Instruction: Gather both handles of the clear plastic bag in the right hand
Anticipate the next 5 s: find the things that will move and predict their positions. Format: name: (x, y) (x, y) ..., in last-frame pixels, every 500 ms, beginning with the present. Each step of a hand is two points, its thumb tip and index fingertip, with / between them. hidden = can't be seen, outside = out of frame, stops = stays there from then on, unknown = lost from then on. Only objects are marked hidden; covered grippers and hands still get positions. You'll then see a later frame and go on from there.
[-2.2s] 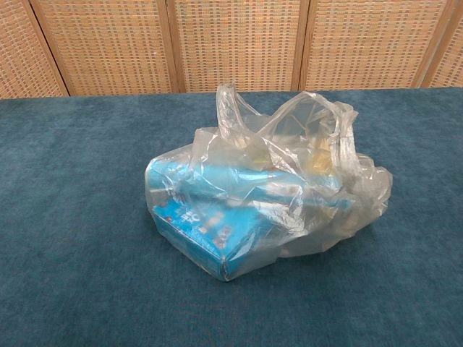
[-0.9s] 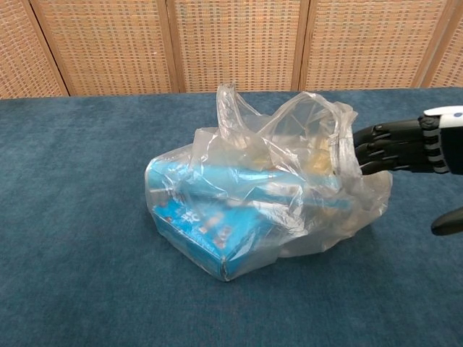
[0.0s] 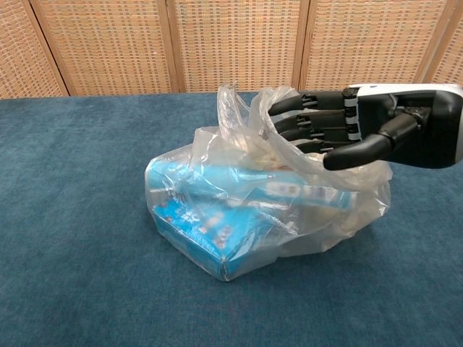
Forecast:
left robot hand: outside outside outside outside outside outside outside outside (44, 88)/(63, 0) (127, 95)/(170, 10) (172, 104)/(224, 29)
right robot hand: (326, 162)/(270, 112) (301, 83)/(254, 78) (294, 43)/(249, 63) (288, 38)/(248, 64) (278, 54)/(240, 77) (248, 108)/(218, 116) (219, 144)/(199, 141) (204, 143)/(183, 140) (219, 116)/(192, 122) (238, 104)/(204, 115) (259, 89)/(219, 104)

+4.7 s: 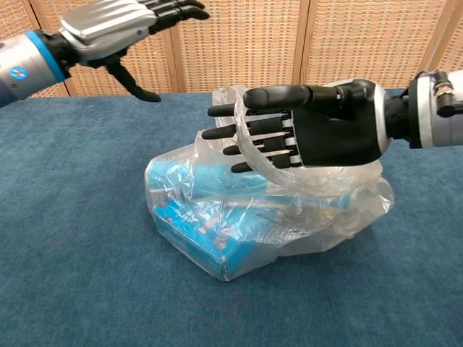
clear plastic bag with groceries: (266, 187) (266, 186) (267, 184) (267, 183) (266, 181) (262, 180) (258, 181) (259, 180) (260, 180) (260, 179) (260, 176)
left robot hand: (158, 99)/(207, 16) (181, 108)/(236, 37) (205, 113)/(258, 54) (222, 114)/(261, 68) (201, 99)/(221, 77) (164, 102)/(174, 88) (143, 129)/(150, 114) (153, 120)/(176, 83) (171, 118)/(199, 68) (192, 121)/(221, 65) (202, 93)/(220, 24)
right robot hand: (246, 98)/(209, 111) (267, 83)/(226, 100) (277, 76)/(234, 94) (279, 67)/(239, 87) (283, 65)/(243, 84) (278, 68)/(241, 87) (271, 72)/(235, 90) (272, 70)/(236, 88) (274, 68)/(238, 87) (277, 64)/(240, 84) (286, 61)/(248, 81)

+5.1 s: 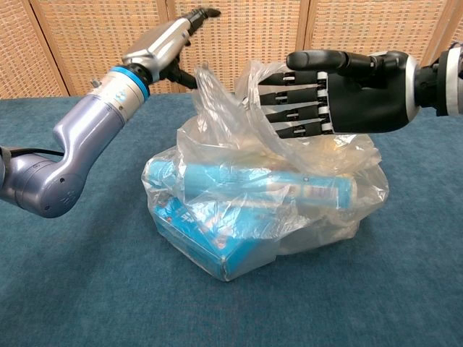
clear plastic bag with groceries: (260, 176) (258, 168) (255, 164) (252, 158) (253, 150) stops
left robot hand: (204, 85)/(218, 14) (194, 48)/(177, 26) (180, 30)/(160, 1) (174, 10)/(168, 0) (179, 0)/(179, 0) (181, 0)/(182, 0) (182, 0)/(184, 0) (176, 0)/(179, 0) (174, 0)/(177, 0) (182, 0)/(184, 0) (197, 0)/(200, 0)
right robot hand: (289, 61)/(250, 81) (292, 59)/(254, 80) (292, 55)/(253, 74) (286, 43)/(249, 65) (276, 0)/(235, 15) (262, 0)/(221, 9) (250, 0)/(208, 18) (246, 0)/(206, 12) (259, 0)/(222, 5) (253, 0)/(215, 9) (239, 0)/(205, 12)

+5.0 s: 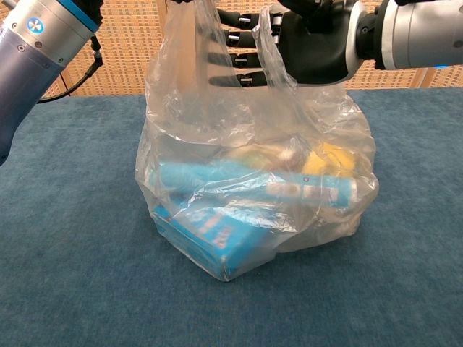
left robot hand: (197, 0)/(200, 0) (209, 0)/(212, 0) (221, 0)/(224, 0) (227, 5)/(230, 1) (230, 16)/(232, 4) (231, 17)/(235, 1) (241, 15)/(245, 0) (226, 20)/(240, 0) (211, 21)/(230, 0) (202, 27)/(224, 0) (198, 33)/(224, 0)
right robot hand: (239, 0)/(205, 12) (221, 0)/(195, 14) (201, 0)/(186, 25) (196, 0)/(181, 27) (197, 0)/(180, 26) (198, 0)/(182, 28) (200, 0)/(183, 26) (204, 0)/(187, 29) (211, 0)/(190, 26) (225, 0)/(186, 18) (245, 0)/(189, 10)

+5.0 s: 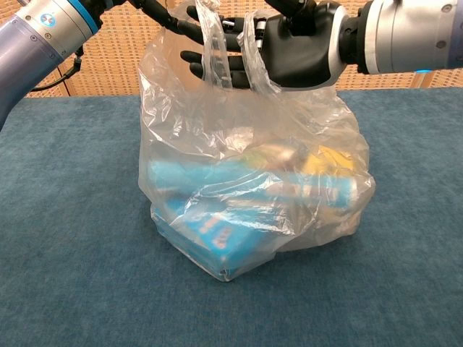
clear plastic bag with groceries: (251, 147) (252, 146) (253, 145) (252, 145) (253, 147) (255, 147) (256, 144) (256, 134) (257, 126) stops
left robot hand: (198, 33)/(224, 0) (195, 38)/(221, 0) (188, 48)/(213, 0) (174, 44)/(195, 0) (173, 33)/(188, 0) (163, 8)/(174, 0) outside outside outside outside outside
right robot hand: (245, 0)/(189, 10) (260, 0)/(198, 1) (268, 0)/(202, 0) (272, 0)/(208, 3) (268, 0)/(208, 12) (270, 0)/(211, 12) (273, 0)/(215, 8) (267, 0)/(218, 0) (265, 0)/(229, 0) (255, 0)/(231, 0) (262, 0)/(242, 0)

